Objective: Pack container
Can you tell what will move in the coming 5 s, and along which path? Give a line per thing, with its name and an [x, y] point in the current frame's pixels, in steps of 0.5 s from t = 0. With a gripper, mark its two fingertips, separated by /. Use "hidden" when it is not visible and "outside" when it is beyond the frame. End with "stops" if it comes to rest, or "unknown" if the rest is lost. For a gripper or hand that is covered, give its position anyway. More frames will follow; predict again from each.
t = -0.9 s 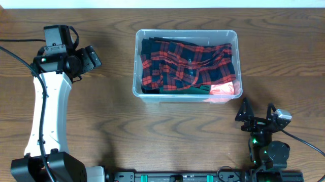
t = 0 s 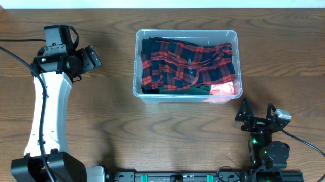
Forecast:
robot's left gripper: [69, 70]/[94, 59] [69, 70]/[94, 59] [69, 70]/[94, 60] [50, 70]/[80, 57] [56, 78]/[85, 66] [74, 108]/[100, 98] [69, 119]/[94, 108] [66, 120]/[91, 108] [63, 116]/[88, 105] [55, 103]/[84, 94] [60, 99]/[88, 93]

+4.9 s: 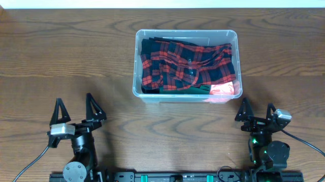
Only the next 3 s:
robot's left gripper: [59, 99]/[87, 93] [76, 103]/[101, 97] [79, 106]/[104, 100] stops

